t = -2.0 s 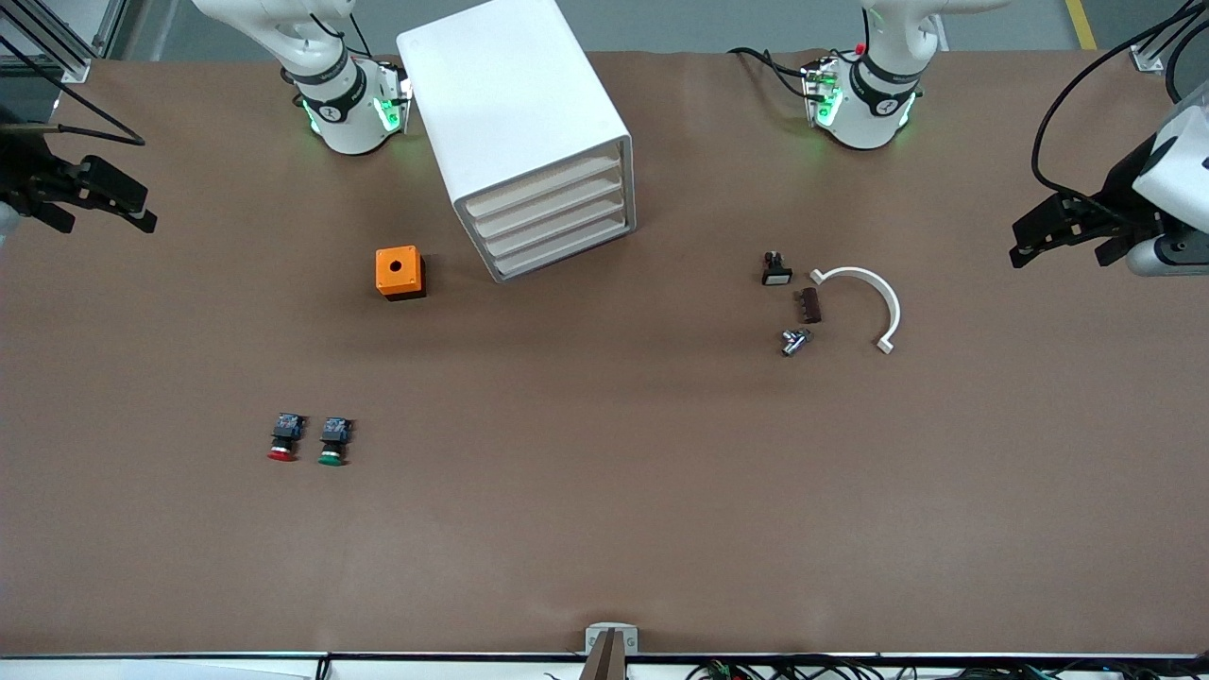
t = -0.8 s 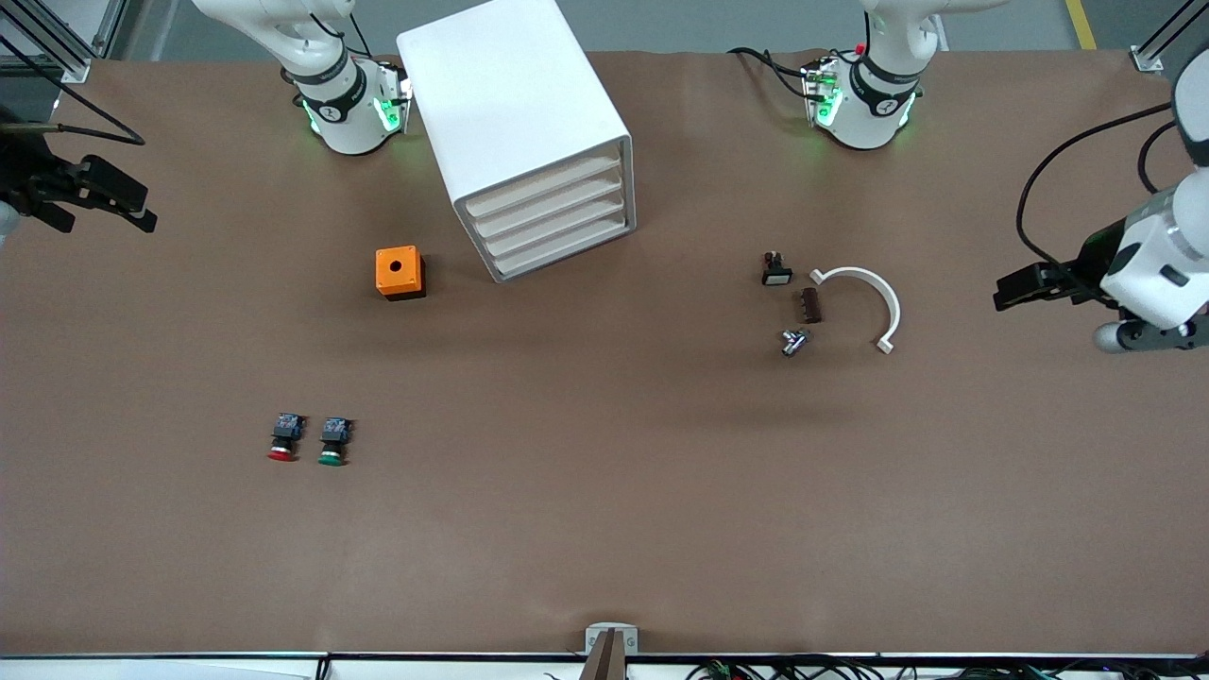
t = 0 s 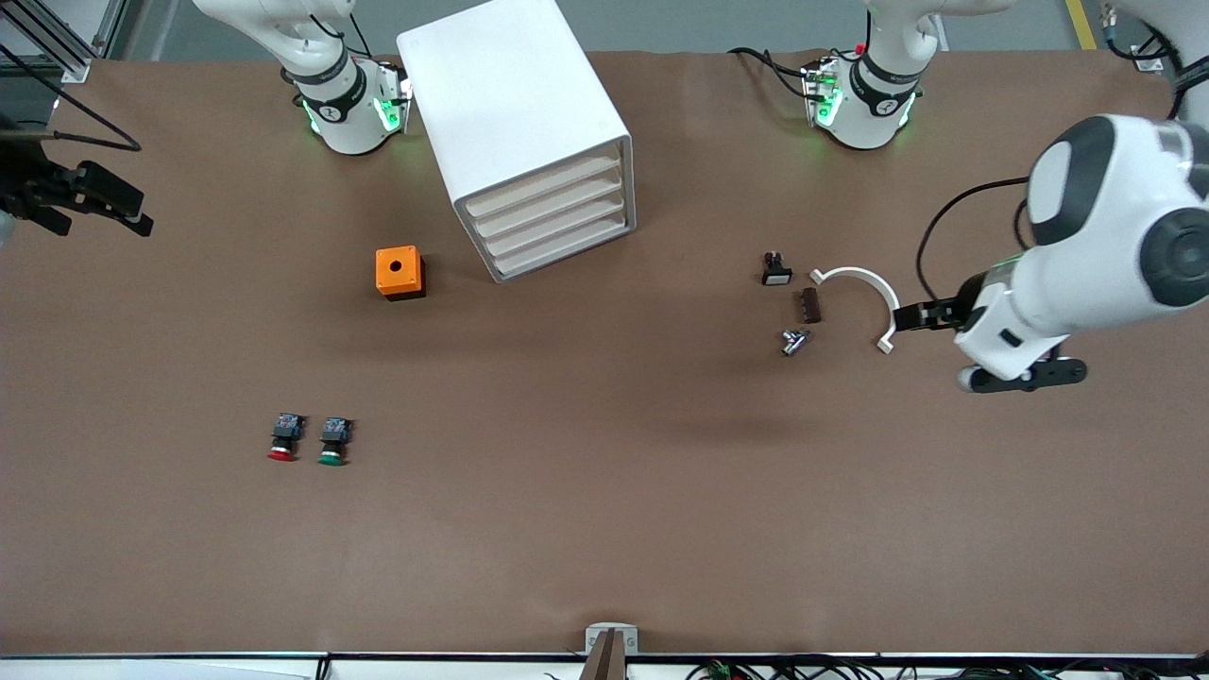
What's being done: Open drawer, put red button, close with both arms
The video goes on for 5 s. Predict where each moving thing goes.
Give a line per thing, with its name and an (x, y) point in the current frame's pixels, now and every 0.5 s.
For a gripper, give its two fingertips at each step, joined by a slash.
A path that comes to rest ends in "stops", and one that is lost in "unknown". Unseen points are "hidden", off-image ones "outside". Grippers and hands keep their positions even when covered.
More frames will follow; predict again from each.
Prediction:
red push button: (285, 436) (285, 436) (285, 436) (285, 436) (285, 436) (285, 436) (285, 436) (285, 436) (285, 436) (282, 431) (280, 411)
white cabinet drawer: (523, 162) (523, 162) (523, 162) (523, 162) (523, 162) (523, 162) (523, 162) (523, 162) (523, 163) (526, 167) (537, 189)
robot's left gripper: (899, 324)/(962, 316) (790, 338)/(842, 313) (691, 331)/(725, 283) (633, 313)/(646, 260) (606, 290)/(606, 244) (589, 255)/(586, 225) (583, 237)/(581, 218) (570, 209)/(567, 191) (565, 192)/(563, 184) (565, 191)/(565, 188) (579, 214)/(578, 211)
robot's right gripper: (72, 230)/(148, 231) (96, 264)/(167, 266) (128, 327)/(190, 332) (173, 387)/(229, 392) (212, 418)/(263, 422) (245, 425)/(292, 430) (269, 423)/(314, 429) (268, 426)/(313, 431) (276, 428)/(305, 431) (279, 427)/(299, 429) (272, 400)/(292, 407)

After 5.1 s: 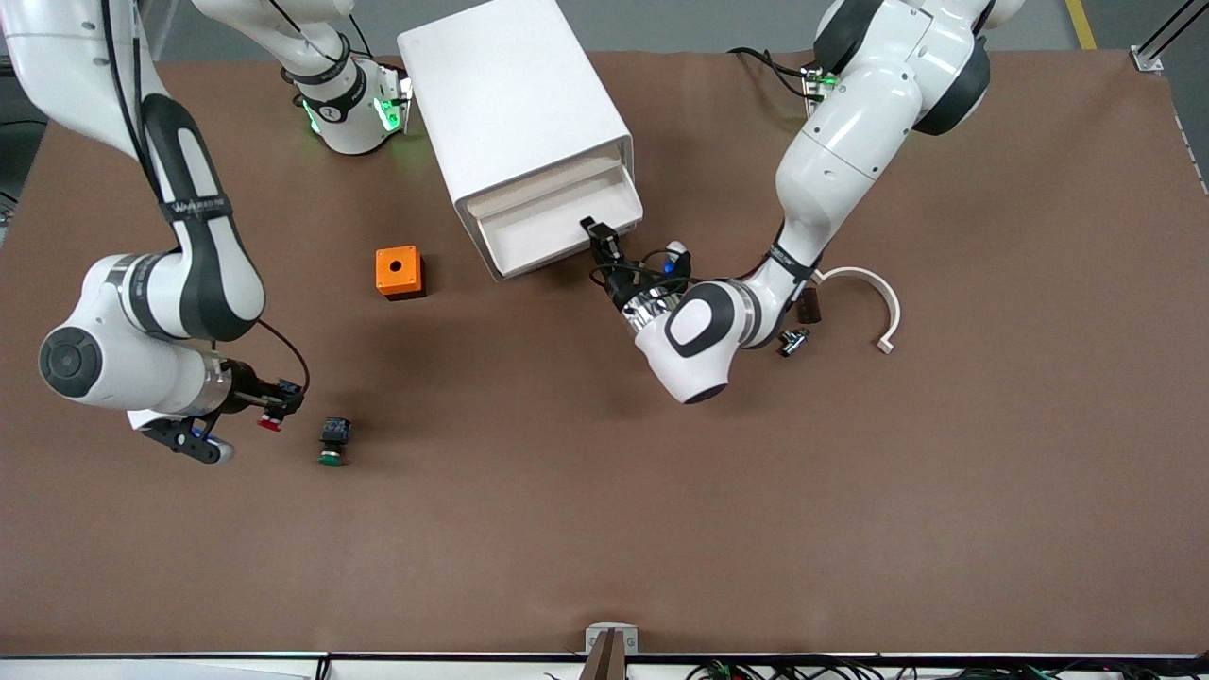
red push button: (280, 406) (373, 353) (491, 294) (555, 255) (592, 234) (604, 235) (611, 237) (612, 236) hidden hidden hidden
white cabinet drawer: (540, 195) (559, 228) (564, 239) stops
robot's left gripper: (583, 221)/(582, 218) (602, 255)/(602, 251) (611, 267)/(610, 259) (610, 293)/(614, 258) (620, 327)/(639, 280) (641, 356)/(674, 310) (653, 391)/(690, 350) (648, 395)/(691, 361) (635, 383)/(682, 356) (606, 353)/(654, 328) (581, 324)/(630, 303)
robot's right gripper: (278, 392)/(298, 400) (368, 337)/(387, 351) (502, 274)/(519, 292) (558, 240)/(572, 259) (598, 219)/(610, 237) (611, 220)/(621, 239) (617, 223)/(628, 245) (585, 227)/(613, 270) (427, 268)/(478, 303) (209, 298)/(277, 309) (101, 304)/(173, 308)

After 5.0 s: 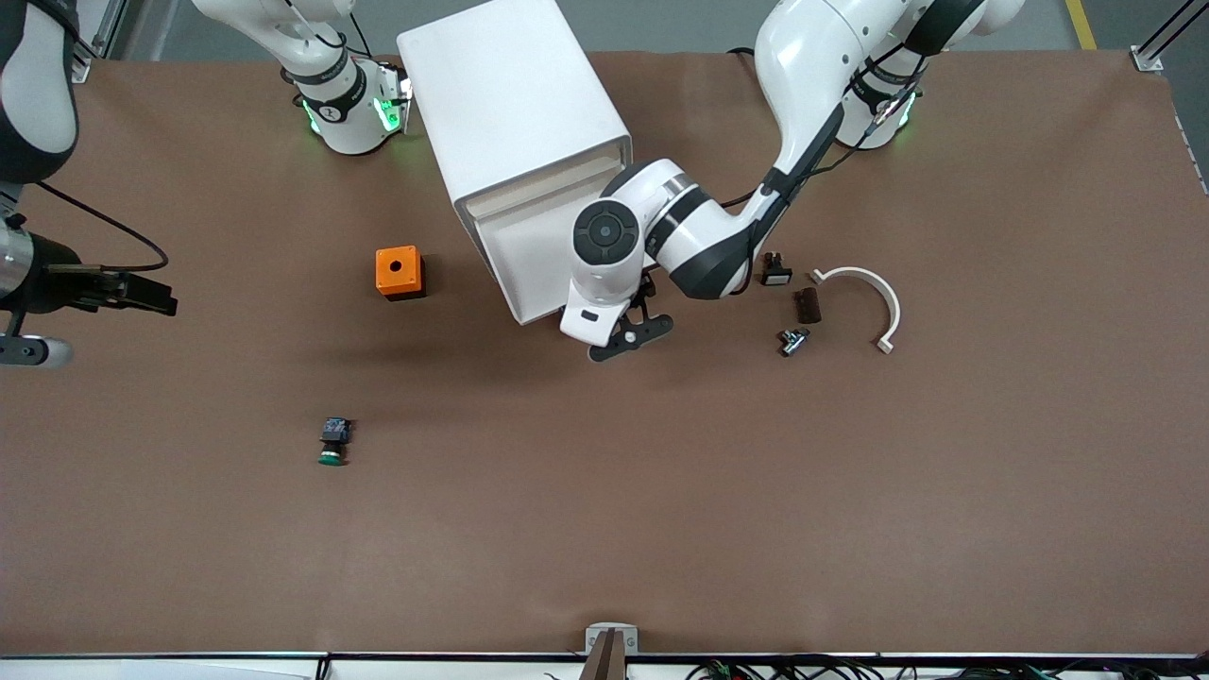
white cabinet drawer: (565, 240) (553, 218) (540, 194) (529, 174) (525, 165) stops
robot's left gripper: (581, 324)/(629, 302) (558, 295)/(606, 276) (541, 267)/(589, 248) (531, 245)/(578, 225) (525, 233)/(570, 211) (524, 231)/(569, 208) (522, 233)/(568, 210) (532, 250)/(581, 224) (597, 252)/(651, 224) (735, 213)/(801, 195) (858, 217)/(928, 204)
robot's right gripper: (99, 304)/(171, 307) (92, 304)/(164, 307) (84, 305)/(158, 307) (80, 304)/(154, 307) (66, 284)/(143, 286) (57, 235)/(135, 237) (49, 219)/(129, 218) (50, 233)/(131, 226) (58, 230)/(137, 223) stops

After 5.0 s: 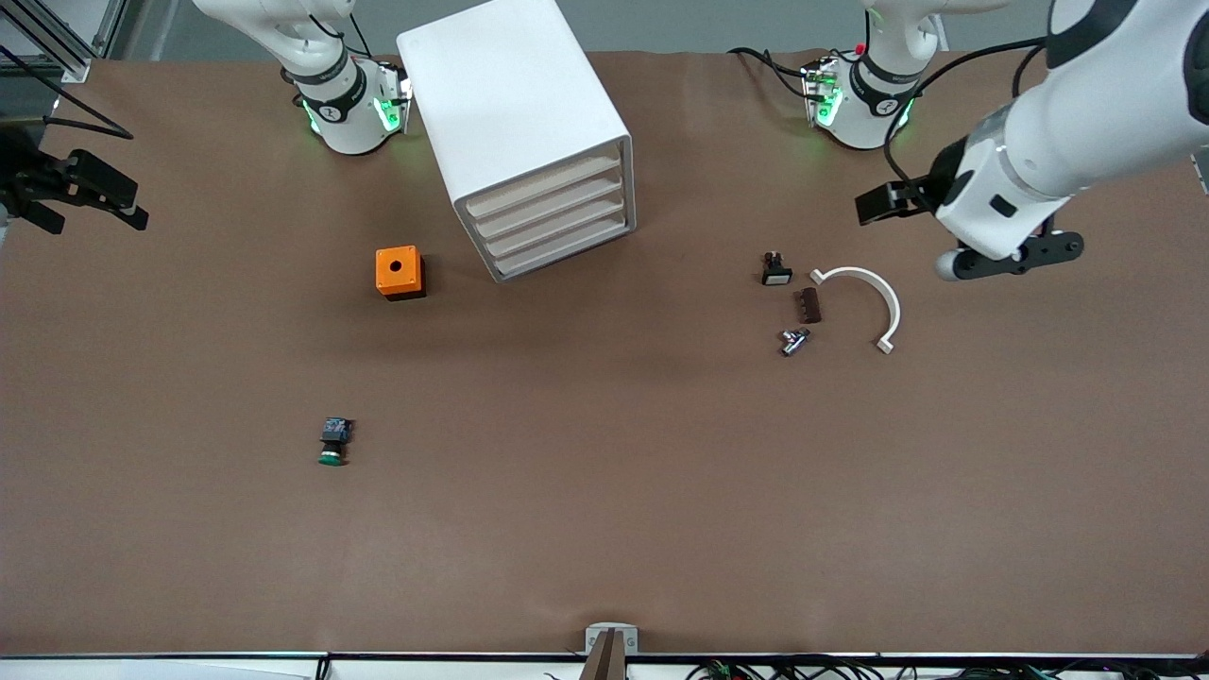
robot's left gripper: (862, 218)/(932, 205) (941, 252)/(1009, 239) (968, 279)/(1035, 267) (974, 315)/(1038, 301) (988, 334)/(1051, 319) (984, 308)/(1047, 294) (984, 291)/(1047, 276) (990, 299)/(1056, 291) (984, 301)/(1051, 293) (992, 295)/(1060, 288) (1022, 283)/(1098, 274)

